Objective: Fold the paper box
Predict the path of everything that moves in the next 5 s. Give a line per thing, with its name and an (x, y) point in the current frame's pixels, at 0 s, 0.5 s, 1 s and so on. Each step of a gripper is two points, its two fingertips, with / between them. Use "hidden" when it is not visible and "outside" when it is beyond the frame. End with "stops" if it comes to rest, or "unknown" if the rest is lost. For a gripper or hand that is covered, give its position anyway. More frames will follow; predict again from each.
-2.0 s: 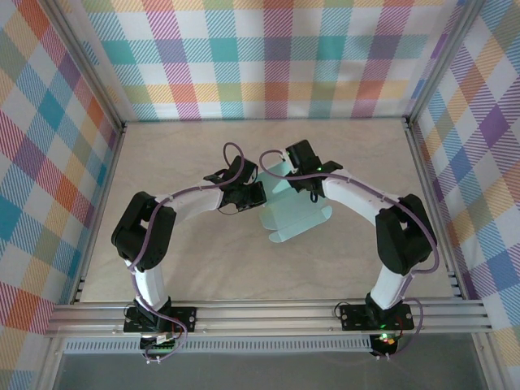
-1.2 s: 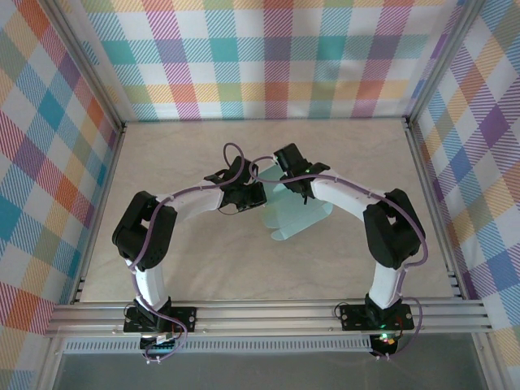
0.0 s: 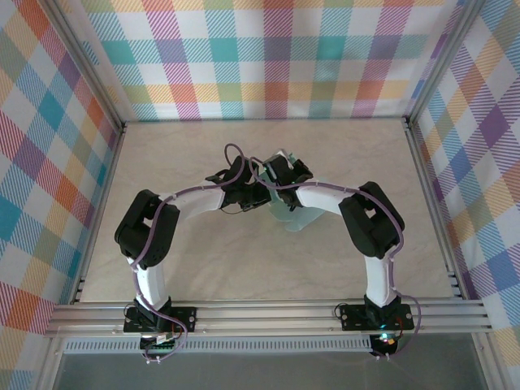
mint green paper box: (297, 193) (292, 202) (292, 202) (291, 203) (283, 207) (266, 214) (245, 224) (243, 220) (245, 213) stops
robot's left gripper: (269, 200)/(269, 200) (270, 199)/(270, 198) (270, 199)/(270, 199) (270, 199)/(270, 199) (261, 197)/(261, 197) (244, 202)/(245, 202) (227, 210)/(227, 210) (226, 211)/(227, 211) (224, 209)/(227, 210) (223, 203)/(236, 208) (216, 172)/(244, 178)
robot's right gripper: (302, 168)/(303, 168) (299, 169)/(306, 164) (291, 168)/(306, 159) (296, 173)/(312, 164) (318, 162)/(334, 161) (312, 173)/(327, 172) (308, 176)/(323, 175) (307, 179)/(321, 178) (305, 181)/(319, 180) (305, 181)/(319, 180) (300, 181)/(318, 180)

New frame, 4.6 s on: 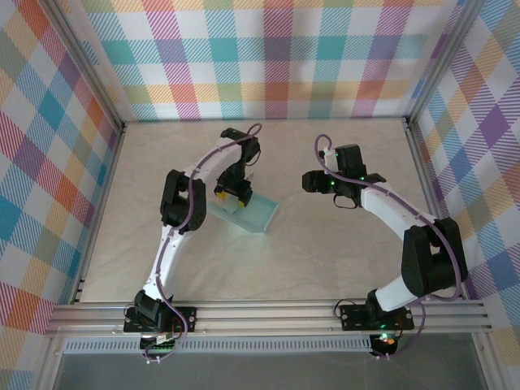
mint green paper box: (245, 210) (245, 210) (245, 210) (250, 209) (266, 194) (288, 190) (287, 186) (287, 186) (289, 185) stops
robot's left gripper: (224, 200)/(239, 206) (209, 169)/(238, 173) (157, 213)/(185, 199) (191, 238)/(206, 227) (229, 191)/(244, 185) (260, 180)/(279, 175) (220, 193)/(242, 183) (250, 211)/(262, 205) (260, 208)/(266, 204) (264, 204)/(269, 202) (266, 202)/(271, 200)
robot's right gripper: (304, 181)/(319, 180) (298, 182)/(316, 180) (270, 188)/(288, 182) (271, 189)/(289, 184) (297, 190)/(316, 188) (320, 193)/(340, 195) (314, 193)/(326, 196) (312, 189)/(318, 191) (310, 198)/(314, 200) (313, 189)/(322, 193) (321, 194)/(325, 197)

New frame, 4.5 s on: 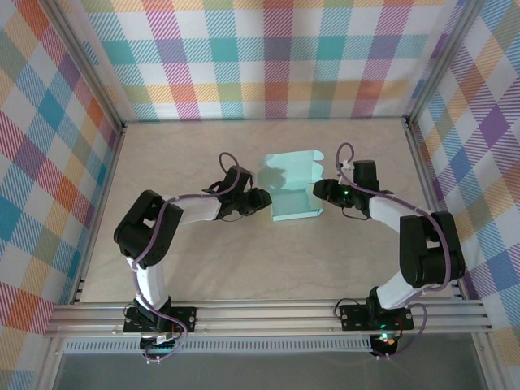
robot's right gripper: (314, 189)/(322, 193) (321, 194)/(325, 197) (316, 194)/(318, 196) (313, 195)/(315, 196) (311, 193)/(314, 193) (311, 194)/(314, 194) (313, 194)/(314, 194) (313, 194)/(315, 194) (315, 193)/(316, 192) (314, 198)/(322, 196) (308, 201)/(319, 199)

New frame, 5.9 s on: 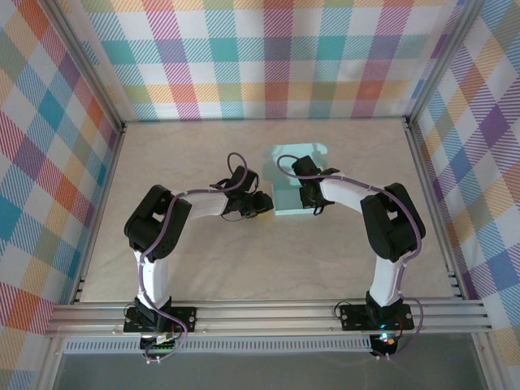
mint green paper box: (296, 179) (296, 179) (288, 176) (288, 176) (287, 176) (287, 176) (287, 187) (280, 206) stops
robot's left gripper: (266, 210)/(271, 208) (262, 212)/(268, 210) (242, 204)/(255, 201) (226, 174)/(251, 174) (248, 157)/(264, 169) (259, 165)/(261, 167) (259, 177)/(259, 177) (252, 194)/(252, 194) stops
robot's right gripper: (316, 200)/(318, 200) (312, 201)/(321, 199) (299, 198)/(310, 197) (302, 184)/(320, 183) (308, 175)/(325, 174) (311, 174)/(328, 174) (312, 168)/(329, 166) (310, 176)/(322, 167) (308, 187)/(315, 178) (310, 197)/(313, 193) (310, 198)/(310, 197)

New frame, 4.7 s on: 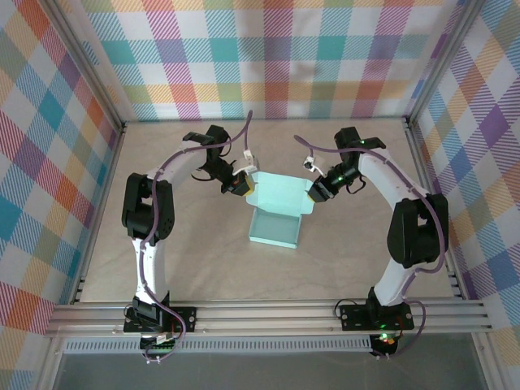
mint green paper box: (278, 209) (279, 209) (280, 208) (280, 207) (282, 199) (284, 184) (285, 173) (284, 176) (282, 180) (284, 182) (287, 184)
robot's left gripper: (251, 192)/(251, 192) (252, 192)/(252, 192) (252, 190)/(252, 192) (253, 189)/(253, 189) (255, 180)/(255, 180) (260, 162)/(260, 162) (265, 158)/(265, 158) (265, 163)/(265, 163) (264, 167)/(264, 167) (264, 171)/(264, 171) (266, 173)/(266, 173)
robot's right gripper: (310, 198)/(313, 193) (310, 198)/(310, 198) (310, 197)/(311, 197) (310, 197)/(310, 197) (311, 185)/(311, 185) (309, 171)/(309, 171) (309, 165)/(309, 165) (307, 170)/(307, 170) (304, 175)/(304, 175) (304, 177)/(304, 177) (291, 179)/(307, 182)

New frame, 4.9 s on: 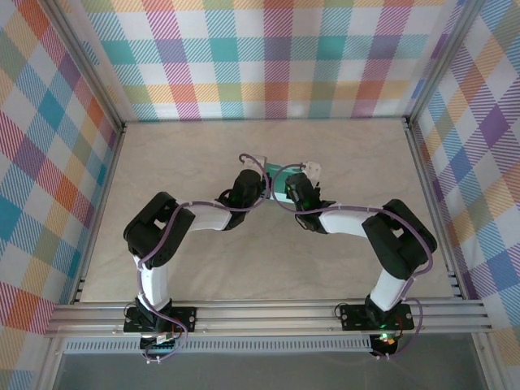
mint green paper box: (287, 184) (289, 184) (289, 184) (290, 188) (287, 188) (287, 190) (288, 190) (289, 190) (287, 191) (280, 191) (278, 191)
robot's left gripper: (265, 173)/(265, 173) (267, 174)/(267, 174) (268, 174)/(268, 174) (268, 178)/(269, 178) (254, 193)/(267, 195) (247, 200)/(271, 210) (257, 177)/(273, 176) (264, 191)/(272, 188) (262, 193)/(267, 190) (257, 194)/(261, 191) (254, 194)/(258, 190)
robot's right gripper: (293, 178)/(306, 181) (292, 187)/(316, 189) (308, 170)/(331, 174) (298, 166)/(317, 174) (298, 183)/(318, 192) (297, 188)/(317, 196) (302, 190)/(318, 195) (302, 189)/(319, 194) (302, 185)/(317, 194) (298, 179)/(310, 190) (296, 183)/(305, 195)

